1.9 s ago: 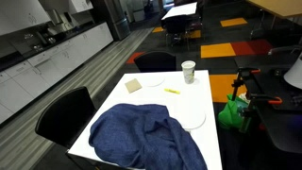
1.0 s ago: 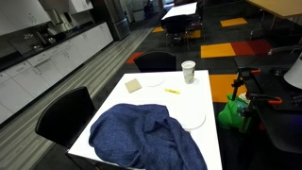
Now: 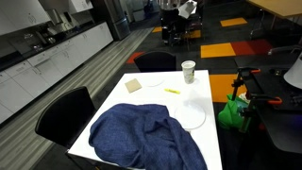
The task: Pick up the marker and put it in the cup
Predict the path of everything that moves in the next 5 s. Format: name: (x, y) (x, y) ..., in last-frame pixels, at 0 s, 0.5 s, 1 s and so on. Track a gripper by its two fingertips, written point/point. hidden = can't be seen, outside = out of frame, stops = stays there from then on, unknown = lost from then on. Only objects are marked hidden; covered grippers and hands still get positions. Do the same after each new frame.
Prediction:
gripper: (172, 38)/(167, 46) (173, 54)/(168, 63) (172, 68)/(167, 76) (171, 69)/(166, 78) (173, 72)/(168, 81) (170, 79)/(166, 87) (169, 83)/(166, 90) (171, 86)/(168, 92) (171, 87)/(169, 93) (171, 91)/(170, 92) (168, 86)/(168, 88)

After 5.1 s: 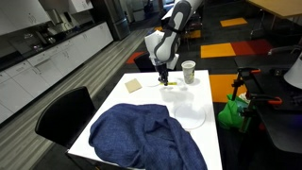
yellow marker: (168, 84) (162, 73) (163, 66) (164, 64) (164, 62) (164, 60) (165, 58) hidden hidden hidden hidden
gripper: (167, 83)/(166, 85) (160, 73)/(159, 75) (161, 66)/(161, 68) (164, 65)/(164, 67) (161, 61)/(160, 63) (162, 58)/(161, 61) (164, 53)/(162, 54) (173, 44)/(170, 45) (182, 37)/(179, 38) (184, 37)/(181, 38) (185, 42)/(182, 42)

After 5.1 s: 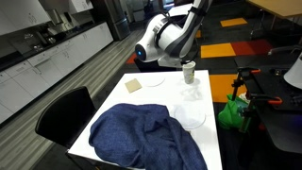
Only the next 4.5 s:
gripper: (186, 43)/(183, 43) (187, 45)/(184, 45) (188, 50)/(185, 51) (191, 53)/(188, 53) (190, 55)/(188, 56) (189, 58)/(186, 59) (192, 60)/(182, 61) (190, 58)/(179, 60) (188, 43)/(175, 45) (190, 23)/(175, 25)

